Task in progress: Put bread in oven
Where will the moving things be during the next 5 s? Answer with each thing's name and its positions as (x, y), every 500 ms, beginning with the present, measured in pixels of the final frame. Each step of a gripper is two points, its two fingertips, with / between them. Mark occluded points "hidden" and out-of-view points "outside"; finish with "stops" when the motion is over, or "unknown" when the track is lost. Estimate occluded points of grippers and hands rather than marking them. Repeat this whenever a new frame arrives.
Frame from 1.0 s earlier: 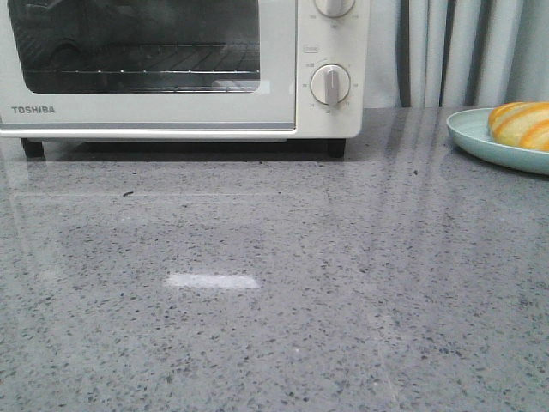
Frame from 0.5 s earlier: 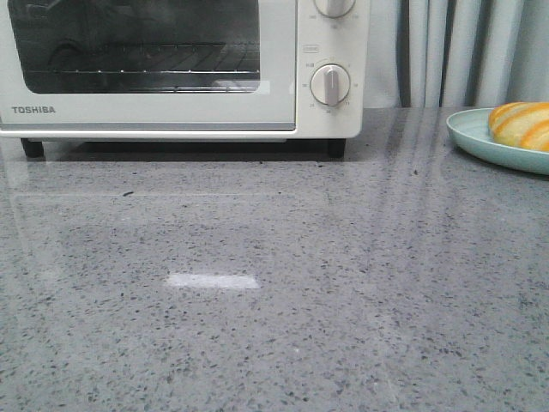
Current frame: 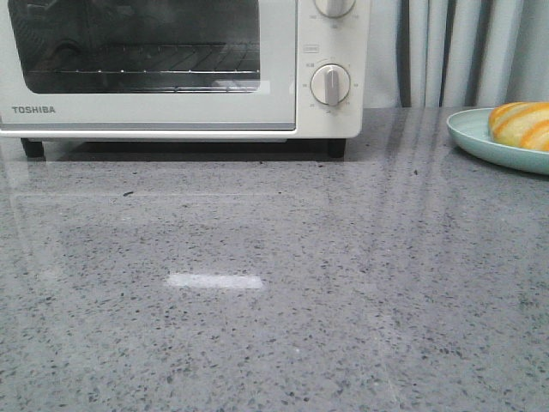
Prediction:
oven door with glass window: (146, 53) (145, 53) (144, 53) (146, 53) (144, 53) (145, 53) (137, 110) (137, 136) (137, 162) (137, 167) (137, 167)
metal wire rack: (163, 62) (163, 62) (163, 62) (163, 62) (163, 62) (163, 62) (163, 62) (158, 70) (154, 78) stops

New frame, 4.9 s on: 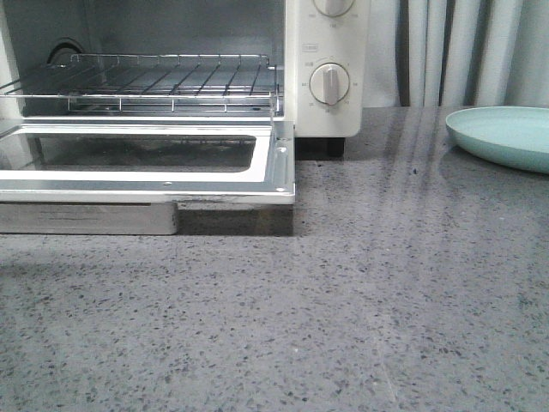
golden croissant: hidden (118, 30) (135, 42) (153, 56) stops
right gripper: outside (137, 38)/(150, 28) (134, 26)/(170, 18) (131, 13)/(193, 6) outside outside outside outside outside outside outside

